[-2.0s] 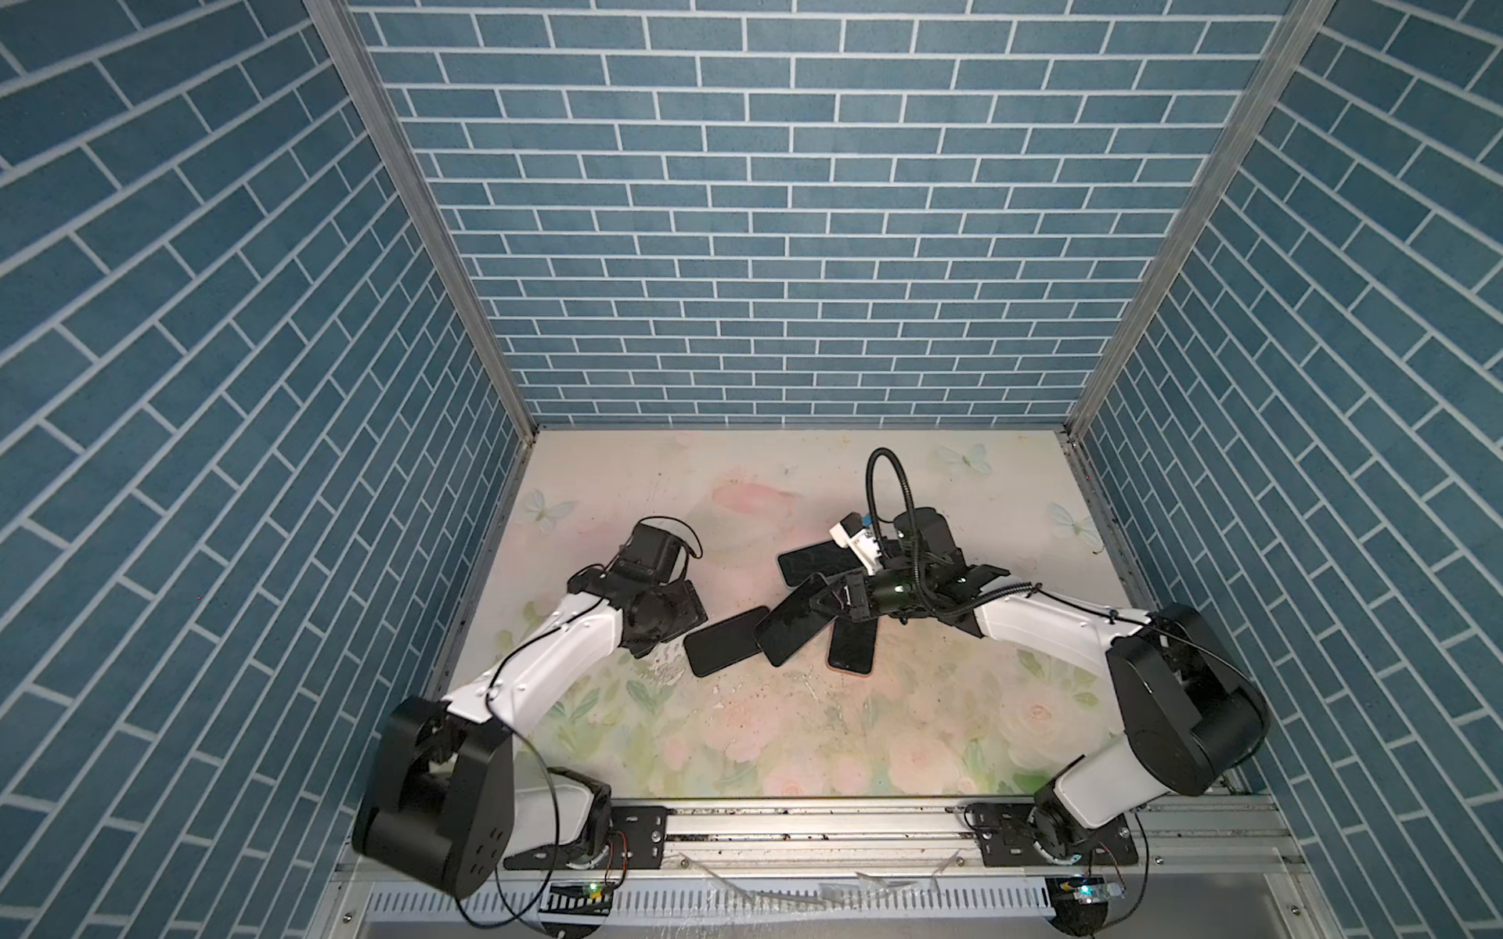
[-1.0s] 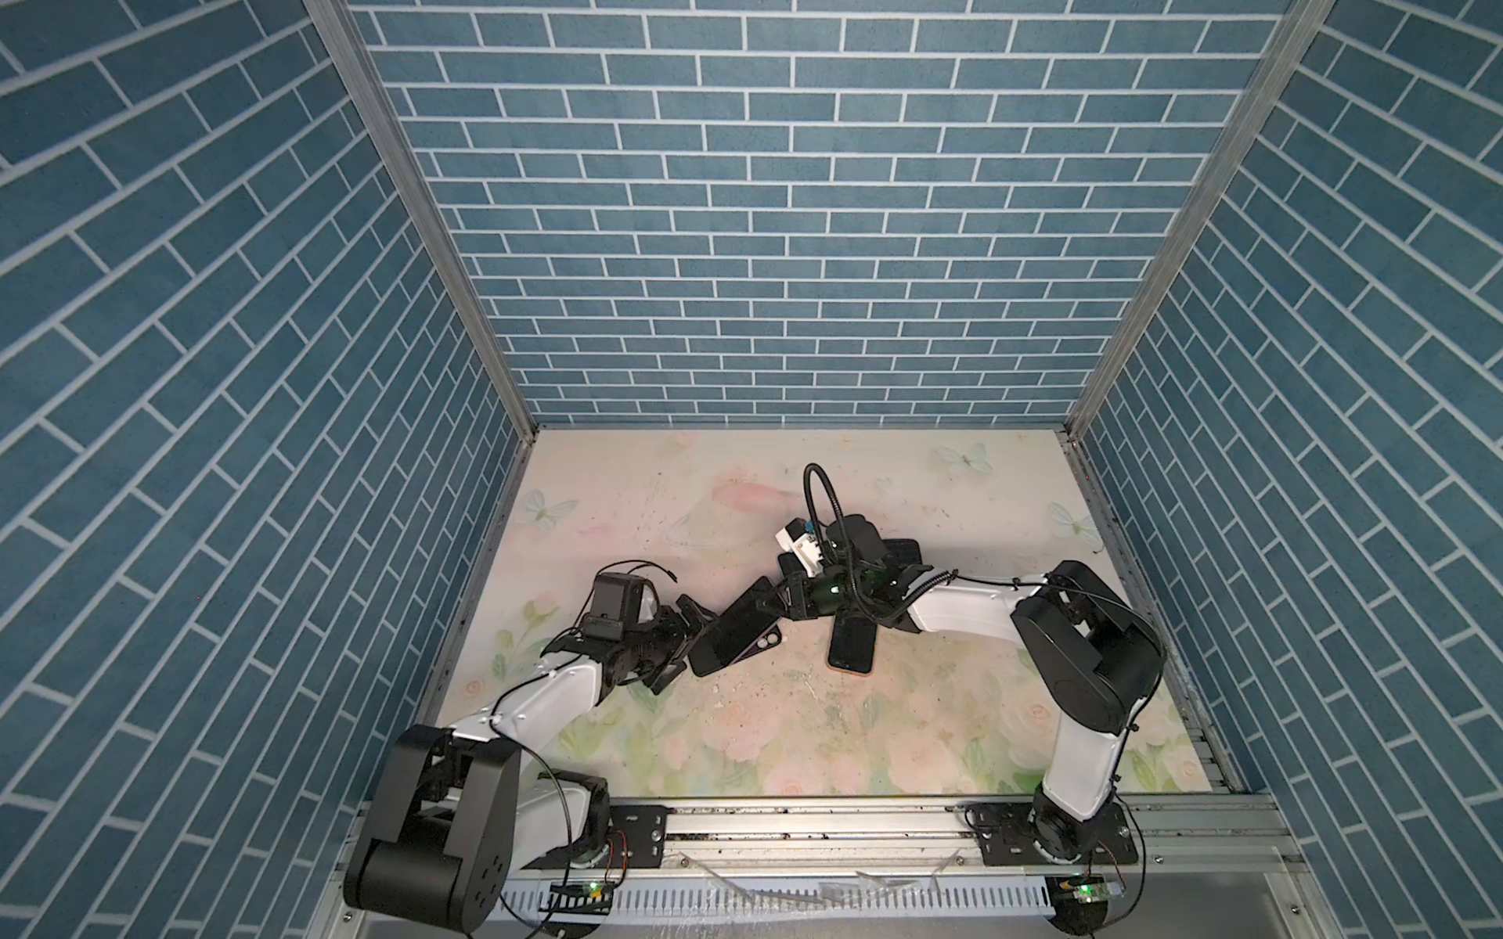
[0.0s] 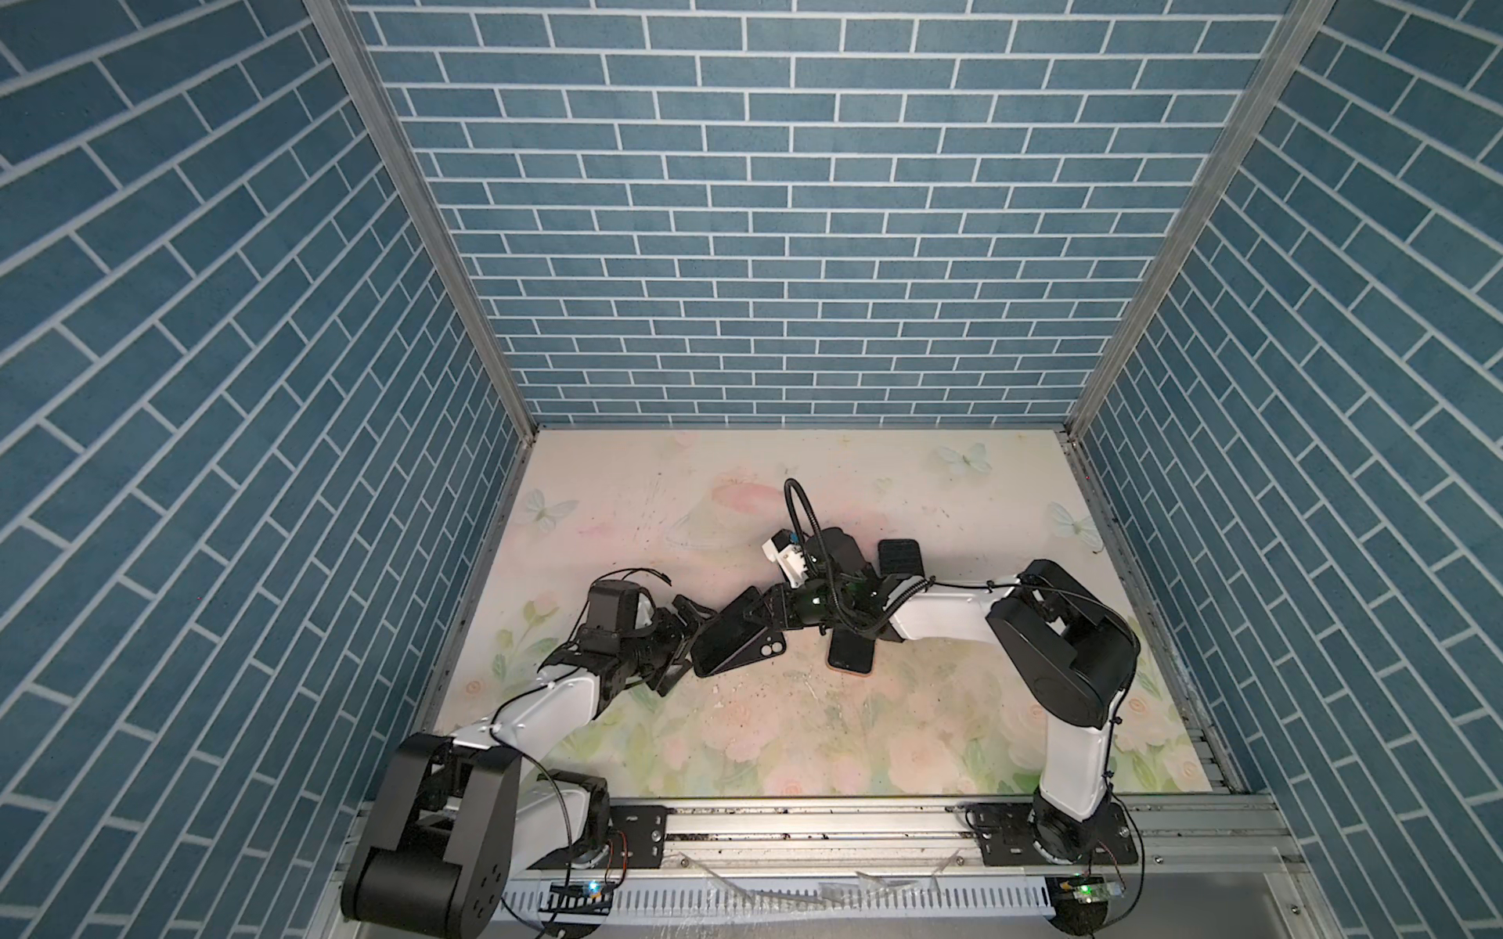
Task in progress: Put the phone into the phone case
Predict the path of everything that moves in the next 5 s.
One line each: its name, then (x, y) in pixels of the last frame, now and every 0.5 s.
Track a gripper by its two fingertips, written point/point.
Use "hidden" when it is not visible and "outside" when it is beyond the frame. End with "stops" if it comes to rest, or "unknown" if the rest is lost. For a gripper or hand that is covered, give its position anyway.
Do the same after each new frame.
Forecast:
robot's left gripper: (691, 663)/(717, 617) (690, 672)/(715, 623) (669, 669)/(698, 617) (661, 668)/(697, 623) (680, 662)/(710, 630) (691, 659)/(710, 641) (692, 663)/(709, 646) stops
robot's right gripper: (745, 617)/(749, 617) (746, 628)/(757, 627) (761, 656)/(788, 646) (774, 650)/(803, 636) (784, 642)/(804, 637) (774, 645)/(789, 642) (774, 642)/(781, 641) (777, 647)/(785, 647) (781, 640)/(797, 636) (782, 636)/(793, 634) (775, 650)/(781, 650)

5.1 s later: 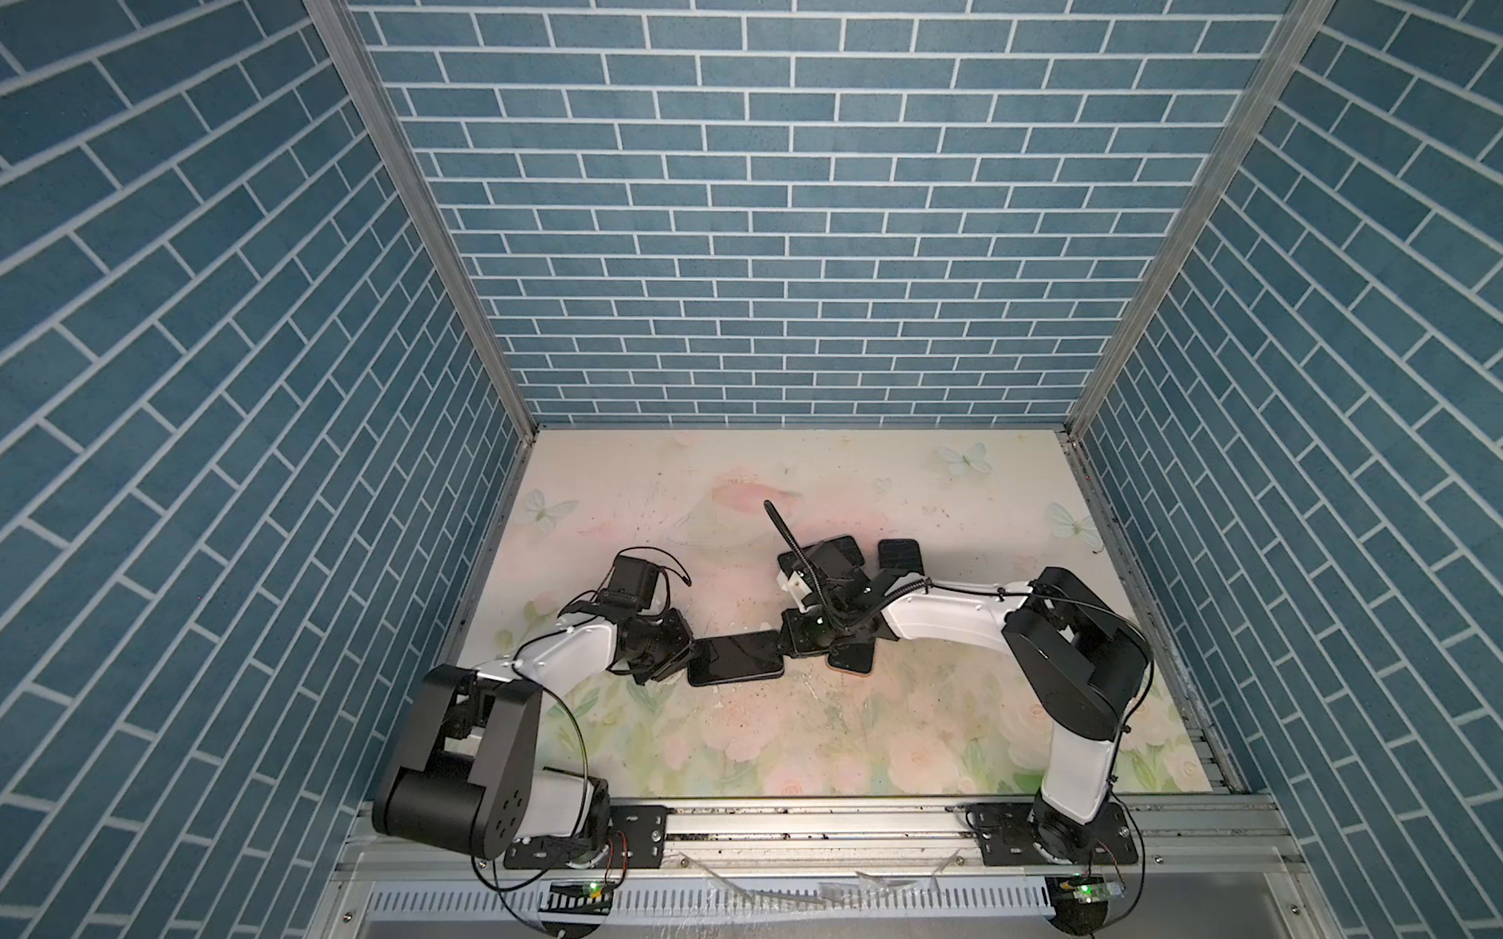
black smartphone: (735, 657) (735, 657) (736, 656) (742, 653) (744, 646) (746, 643) (747, 643) (747, 643) (766, 607) (781, 569) (777, 560)
black phone case: (735, 660) (735, 660) (736, 658) (742, 656) (744, 648) (746, 644) (747, 643) (747, 643) (766, 607) (781, 569) (777, 560)
robot's left gripper: (688, 663)/(701, 653) (687, 663)/(703, 650) (689, 665)/(705, 651) (695, 663)/(711, 649) (702, 664)/(718, 650) (702, 664)/(718, 650) (703, 664)/(719, 650) (705, 662)/(720, 648) (691, 621)/(729, 593) (724, 573)/(749, 553) (759, 561)/(771, 552)
robot's right gripper: (774, 650)/(781, 650) (766, 651)/(780, 651) (763, 652)/(786, 651) (769, 641)/(784, 643) (771, 625)/(779, 627) (776, 626)/(779, 627) (777, 626)/(780, 628) (771, 635)/(774, 636) (794, 605)/(797, 606) (818, 567)/(820, 567) (814, 562)/(815, 563)

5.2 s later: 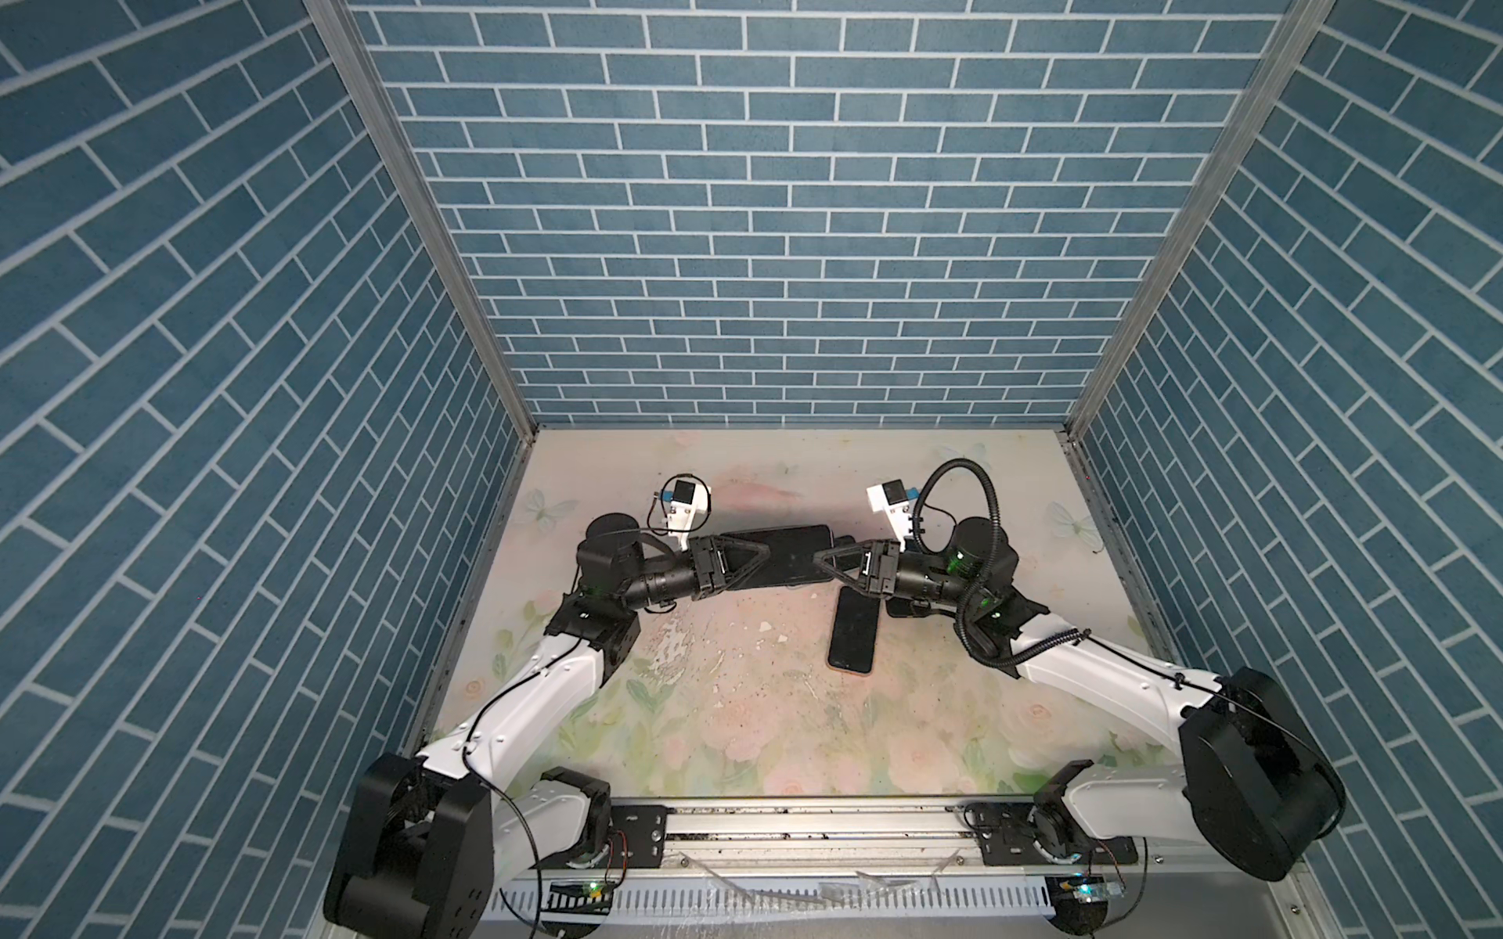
black smartphone: (775, 556) (778, 554) (782, 554) (776, 561) (774, 573) (784, 580) (784, 582) (785, 582) (790, 584) (785, 585) (766, 591)
black phone case: (775, 556) (778, 554) (782, 554) (776, 561) (774, 573) (784, 580) (784, 582) (785, 582) (790, 584) (785, 585) (766, 591)
robot's right gripper: (814, 557)/(815, 558) (809, 537)/(810, 541) (803, 519)/(803, 520) (828, 509)/(832, 512) (851, 532)/(864, 532) (834, 552)/(837, 548) (830, 559)/(831, 557) (824, 557)/(824, 556) (833, 557)/(833, 556) (866, 543)/(872, 539) (882, 541)/(891, 539)

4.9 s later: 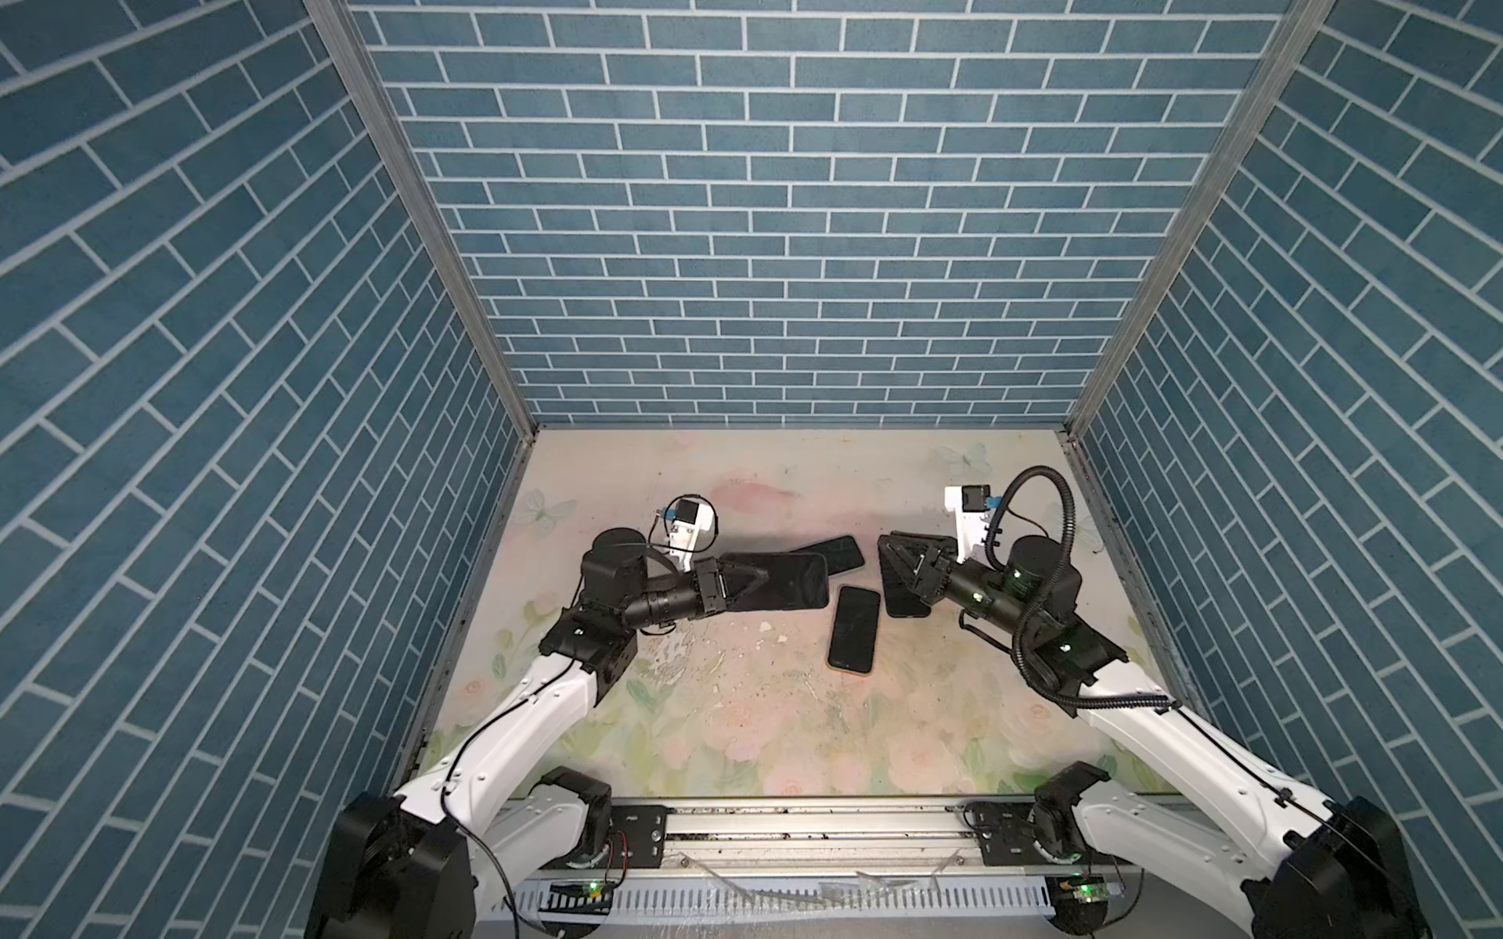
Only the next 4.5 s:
black smartphone: (773, 582) (761, 612) (776, 620) stops
black phone case: (773, 582) (761, 612) (776, 620) stops
robot's left gripper: (765, 575)/(767, 574) (752, 624)/(755, 621) (776, 606)/(780, 604) (773, 617)/(783, 611) (735, 602)/(765, 591) (640, 538)/(692, 529) (552, 573)/(616, 563) (565, 565)/(625, 558) (585, 549)/(643, 549) (587, 546)/(645, 546)
robot's right gripper: (882, 537)/(892, 535) (882, 551)/(893, 550) (886, 552)/(897, 550) (894, 560)/(905, 558) (897, 563)/(907, 561) (973, 557)/(994, 561) (1074, 567)/(1099, 579) (1046, 562)/(1075, 569) (1009, 559)/(1057, 567) (1005, 555)/(1061, 565)

